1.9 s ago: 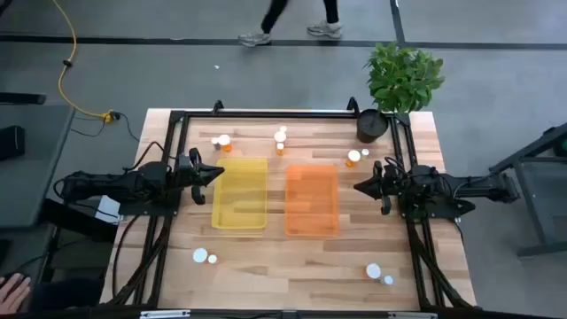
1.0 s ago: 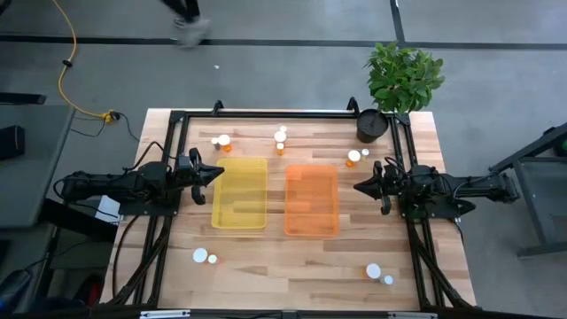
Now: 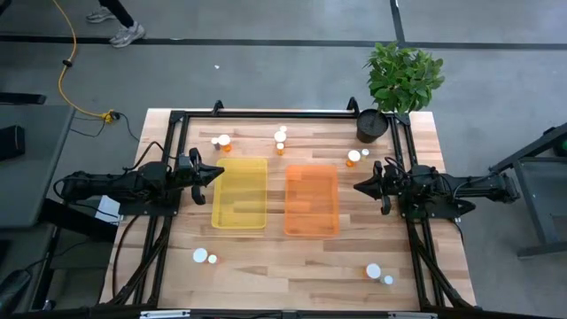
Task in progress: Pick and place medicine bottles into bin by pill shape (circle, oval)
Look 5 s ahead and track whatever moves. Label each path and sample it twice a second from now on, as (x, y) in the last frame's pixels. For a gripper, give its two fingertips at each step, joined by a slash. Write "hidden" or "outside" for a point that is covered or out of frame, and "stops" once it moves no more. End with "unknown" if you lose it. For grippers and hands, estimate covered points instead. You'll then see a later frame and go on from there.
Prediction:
robot's right gripper: (353, 187)/(353, 187) (353, 187)/(353, 187) (353, 187)/(353, 187) (353, 187)/(353, 187) (353, 187)/(353, 187) (353, 187)/(353, 187) (353, 187)/(353, 187) (353, 187)/(353, 187) (366, 157)/(366, 157) (355, 151)/(361, 144) (352, 153)/(364, 147)

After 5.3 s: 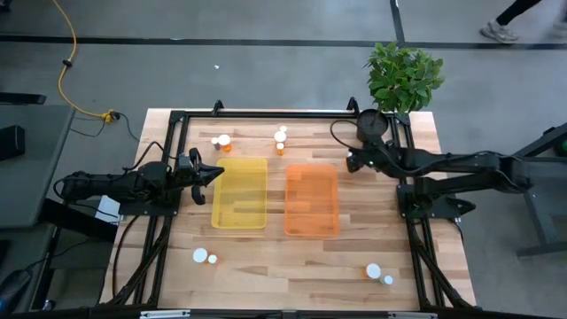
large orange medicine bottle: (353, 159) hidden hidden hidden hidden hidden hidden (317, 182) stops
robot's right gripper: (351, 151)/(364, 147) (347, 155)/(359, 151) (347, 158)/(359, 153) (347, 157)/(358, 153) (345, 151)/(354, 147) (320, 180)/(325, 171) (313, 184)/(319, 176) (313, 184)/(320, 176) (312, 185)/(319, 177) (311, 188)/(320, 176) (305, 182)/(313, 165)

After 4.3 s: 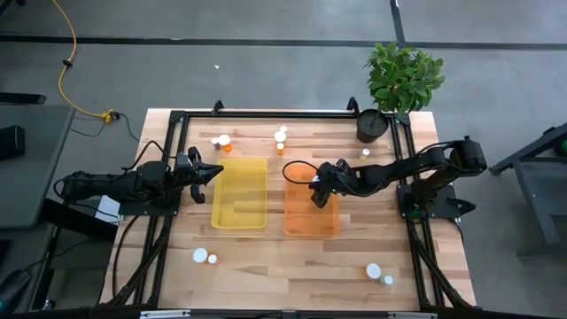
robot's left gripper: (223, 168)/(223, 168) (223, 167)/(223, 167) (223, 170)/(223, 170) (223, 168)/(223, 169) (221, 162)/(222, 165) (230, 155)/(236, 165) (222, 129)/(234, 137) (220, 133)/(232, 139) (222, 134)/(233, 140) stops
robot's right gripper: (312, 186)/(319, 176) (308, 184)/(317, 169) (322, 180)/(332, 163) (326, 174)/(334, 156) stops

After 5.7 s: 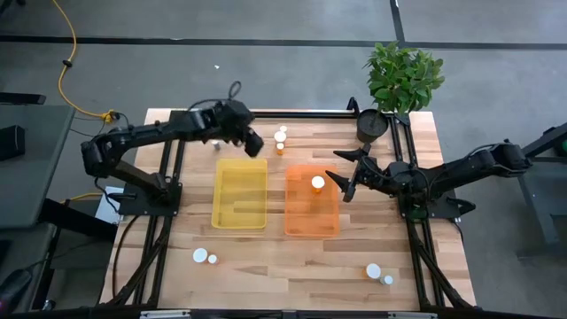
large orange medicine bottle: hidden (288, 185) hidden hidden hidden hidden (300, 189) stops
robot's left gripper: (253, 132)/(260, 139) (291, 175)/(293, 187) (299, 185)/(301, 196) (300, 182)/(302, 193) (300, 171)/(302, 188) (276, 160)/(281, 177) (239, 157)/(244, 175) (236, 156)/(241, 174) (213, 137)/(226, 143) (210, 140)/(224, 143) (209, 140)/(222, 142)

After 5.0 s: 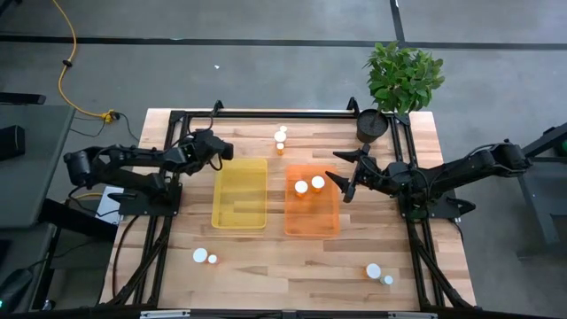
small gray medicine bottle: hidden hidden hidden (224, 144) (254, 168) (285, 192) (304, 207) stops
robot's left gripper: (209, 140)/(222, 142) (212, 140)/(222, 141) (213, 139)/(219, 140) (219, 134)/(225, 136) (243, 153)/(247, 157) (288, 179)/(290, 185) (309, 208)/(309, 214) (309, 205)/(309, 212) (308, 204)/(309, 214) (296, 184)/(299, 196) (252, 161)/(256, 172)

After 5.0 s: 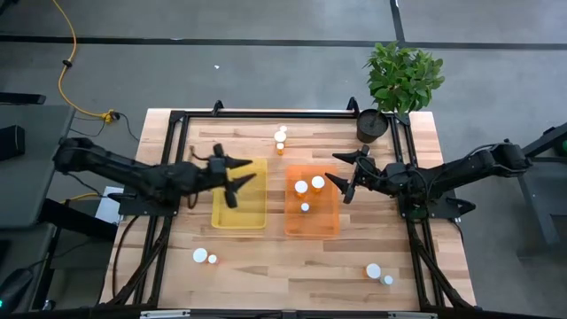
small white-capped medicine bottle: hidden hidden hidden hidden hidden hidden hidden (323, 162) (311, 168) (291, 177) (280, 182)
robot's left gripper: (252, 161)/(256, 172) (238, 154)/(241, 165) (239, 154)/(242, 165) (238, 154)/(242, 164) (238, 154)/(242, 165) (238, 154)/(242, 165) (238, 154)/(242, 165) (237, 151)/(241, 161) (241, 165)/(243, 176) stops
robot's right gripper: (325, 173)/(332, 155) (328, 163)/(338, 149) (348, 151)/(365, 147) (352, 154)/(369, 151) (359, 154)/(375, 152) (357, 152)/(368, 151) (359, 153)/(364, 152) (332, 152)/(336, 149) (314, 174)/(316, 169) (301, 176)/(303, 171) (258, 199)/(259, 193)

